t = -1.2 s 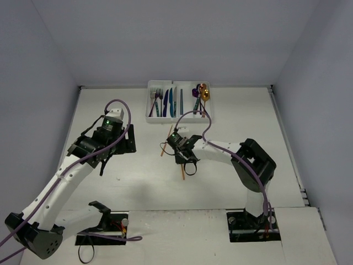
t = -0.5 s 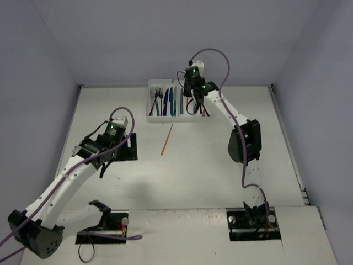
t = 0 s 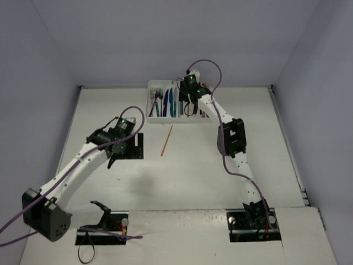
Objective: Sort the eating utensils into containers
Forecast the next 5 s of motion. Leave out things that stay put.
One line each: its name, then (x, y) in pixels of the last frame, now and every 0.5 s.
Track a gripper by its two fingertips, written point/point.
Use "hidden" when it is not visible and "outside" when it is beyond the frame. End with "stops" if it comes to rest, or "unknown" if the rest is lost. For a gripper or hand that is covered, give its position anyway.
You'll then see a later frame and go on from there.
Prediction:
orange chopstick: (167, 140) (167, 140) (167, 140) (168, 141) (169, 142) (172, 126) (182, 97) (183, 102) (187, 102) stops
robot's left gripper: (124, 158)/(141, 157) (149, 143)/(161, 144) (161, 142)/(167, 143) (167, 143)/(172, 144) (169, 143)/(170, 143) (173, 121)/(174, 121) (185, 97)/(186, 97) (182, 99)/(187, 99) (166, 95)/(181, 96) (86, 115)/(114, 112) (62, 138)/(91, 132)
robot's right gripper: (182, 99)/(191, 99) (209, 90)/(221, 91) (236, 115)/(250, 117) (236, 119)/(250, 121) (236, 121)/(250, 123) (238, 122)/(252, 124) (237, 123)/(251, 125) (237, 128)/(252, 131) (241, 123)/(264, 126) (263, 120)/(292, 127) (264, 121)/(293, 128)

